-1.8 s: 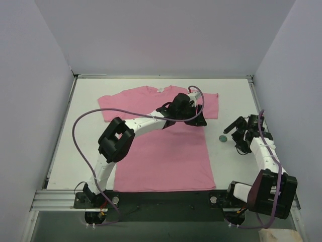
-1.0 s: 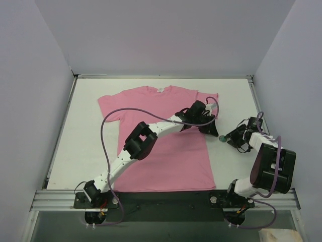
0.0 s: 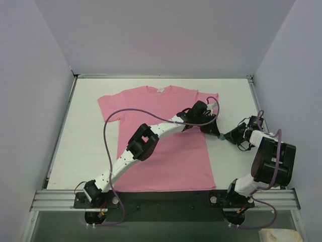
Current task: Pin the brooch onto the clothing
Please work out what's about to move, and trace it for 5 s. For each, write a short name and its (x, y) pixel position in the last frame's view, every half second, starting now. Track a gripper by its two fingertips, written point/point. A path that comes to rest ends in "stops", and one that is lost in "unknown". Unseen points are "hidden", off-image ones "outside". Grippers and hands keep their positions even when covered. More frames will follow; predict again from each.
round brooch: (221, 137) (221, 137) (222, 135) (223, 130) hidden hidden hidden hidden hidden hidden (184, 117)
robot's left gripper: (217, 135)/(220, 135) (217, 136)/(220, 136) (216, 136)/(219, 136) (210, 118)/(216, 121) (194, 111)/(201, 117) (177, 115)/(186, 123) (177, 118)/(185, 127) (180, 118)/(186, 125) (184, 119)/(184, 119) (179, 120)/(179, 120) (168, 111)/(177, 117)
robot's right gripper: (225, 135)/(226, 138) (222, 135)/(223, 138) (223, 135)/(224, 136) (225, 127)/(225, 128) (208, 115)/(209, 116) (188, 116)/(189, 117) (184, 115)/(185, 116) (184, 114)/(184, 115) (183, 113)/(184, 115) (182, 114)/(183, 116) (181, 117)/(182, 118)

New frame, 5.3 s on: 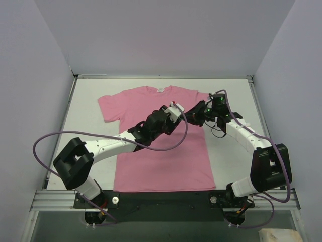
round brooch: (183, 117) hidden hidden hidden hidden hidden (166, 115) (167, 117) (168, 118) (168, 117) (179, 114)
robot's left gripper: (167, 115)/(175, 122) (171, 117)/(178, 124) (174, 120)/(176, 121) (174, 122)/(174, 122) (173, 121)/(173, 121) (163, 116)/(163, 116) (164, 116)/(164, 116) (166, 118)/(166, 118) (167, 119)/(167, 119) (164, 117)/(165, 119) (157, 107)/(160, 114)
robot's right gripper: (181, 117)/(181, 118) (178, 117)/(179, 119) (175, 119)/(175, 120) (172, 119)/(175, 123) (172, 117)/(178, 125) (180, 104)/(186, 111) (178, 108)/(182, 110) (170, 113)/(172, 113) (167, 113)/(168, 113) (167, 113)/(167, 113) (183, 108)/(184, 108)

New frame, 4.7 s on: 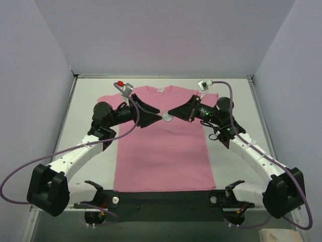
round brooch: (168, 116) (184, 113) (186, 111) (187, 110) (186, 111) (182, 116) (186, 118) (188, 115) (186, 112) stops
robot's left gripper: (160, 111)/(162, 116) (160, 105)/(163, 112) (176, 107)/(177, 111) (185, 110)/(185, 111) (185, 109)/(185, 109) (180, 115)/(180, 115) (178, 115)/(178, 117) (175, 110)/(175, 115) (184, 112)/(183, 115) (186, 111)/(186, 111) (185, 112)/(185, 112)
robot's right gripper: (169, 112)/(169, 111) (188, 109)/(189, 109) (189, 107)/(190, 107) (190, 106)/(190, 106) (188, 105)/(189, 105) (180, 111)/(181, 111) (182, 114)/(182, 114) (189, 110)/(190, 110) (186, 106)/(187, 106) stops

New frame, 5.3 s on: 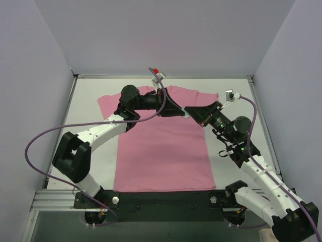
round brooch: (186, 112) (187, 112) (180, 109) (172, 106) hidden hidden hidden hidden hidden hidden hidden
robot's left gripper: (185, 112)/(185, 113) (185, 111)/(184, 113) (185, 112)/(185, 112) (169, 107)/(169, 107) (152, 109)/(152, 109) (150, 104)/(150, 104) (142, 106)/(142, 106) (135, 103)/(135, 103) (134, 103)/(134, 103) (134, 105)/(134, 105) (135, 109)/(135, 109)
robot's right gripper: (186, 107)/(187, 107) (188, 106)/(189, 106) (188, 106)/(190, 106) (188, 107)/(197, 108) (185, 107)/(194, 109) (184, 112)/(194, 114) (184, 123)/(196, 128) (183, 130)/(196, 136) stops

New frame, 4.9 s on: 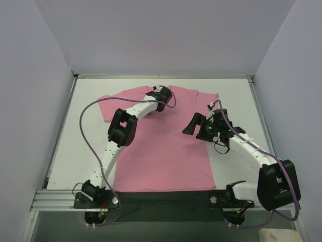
round brooch: hidden (139, 110) hidden hidden hidden hidden hidden hidden hidden (155, 108) (156, 107)
robot's left gripper: (134, 109)/(134, 109) (139, 112)/(139, 112) (145, 110)/(145, 110) (145, 110)/(145, 110) (144, 110)/(144, 110) (142, 106)/(142, 106) (143, 106)/(143, 106) (147, 108)/(147, 108) (152, 111)/(152, 111) (155, 110)/(155, 110) (155, 109)/(155, 109)
robot's right gripper: (183, 131)/(197, 137) (184, 131)/(197, 136) (184, 132)/(197, 137) (184, 132)/(197, 136) (184, 132)/(197, 137) (182, 133)/(195, 138) (179, 130)/(192, 134) (173, 121)/(186, 126) (166, 115)/(178, 120) (165, 113)/(176, 117) (164, 111)/(174, 115)

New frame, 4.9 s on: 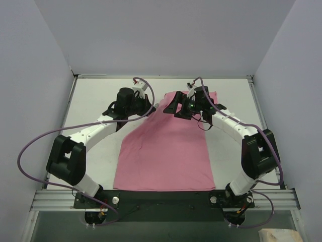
round brooch: (156, 106) (157, 108) (157, 108) (159, 107) (161, 105) (159, 105) (158, 105) (159, 107) (161, 111) (162, 113) (162, 114)
robot's left gripper: (155, 108)/(155, 108) (156, 110)/(156, 110) (156, 110)/(156, 110) (158, 109)/(158, 109) (160, 107)/(160, 107) (156, 106)/(156, 106) (156, 107)/(156, 107) (156, 109)/(156, 109) (158, 114)/(158, 114) stops
robot's right gripper: (164, 111)/(174, 116) (162, 110)/(171, 114) (162, 109)/(167, 111) (163, 110)/(164, 111) (162, 111)/(164, 111) (165, 105)/(176, 109) (173, 108)/(186, 109) (168, 112)/(177, 108) (163, 113)/(169, 107) (161, 113)/(164, 109) (161, 118)/(164, 114)

